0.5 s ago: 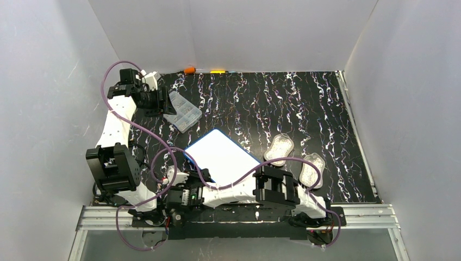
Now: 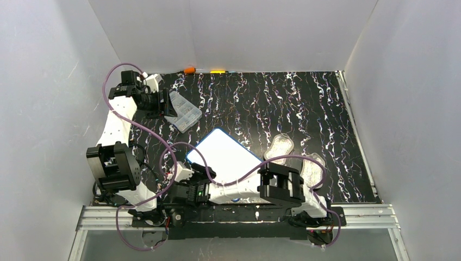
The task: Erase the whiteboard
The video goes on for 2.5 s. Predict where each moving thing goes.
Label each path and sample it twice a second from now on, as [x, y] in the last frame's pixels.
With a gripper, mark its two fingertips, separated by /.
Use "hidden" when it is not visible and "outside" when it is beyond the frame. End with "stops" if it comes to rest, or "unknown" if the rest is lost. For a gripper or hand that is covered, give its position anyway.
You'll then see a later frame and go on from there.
robot's left gripper: [166, 118]/[177, 115] [167, 133]/[180, 131] [167, 141]/[183, 141] [164, 133]/[181, 134] stops
robot's right gripper: [201, 178]/[210, 167] [231, 147]/[252, 140] [303, 132]/[323, 140] [311, 128]/[330, 136] [304, 133]/[324, 137] [304, 130]/[324, 134]

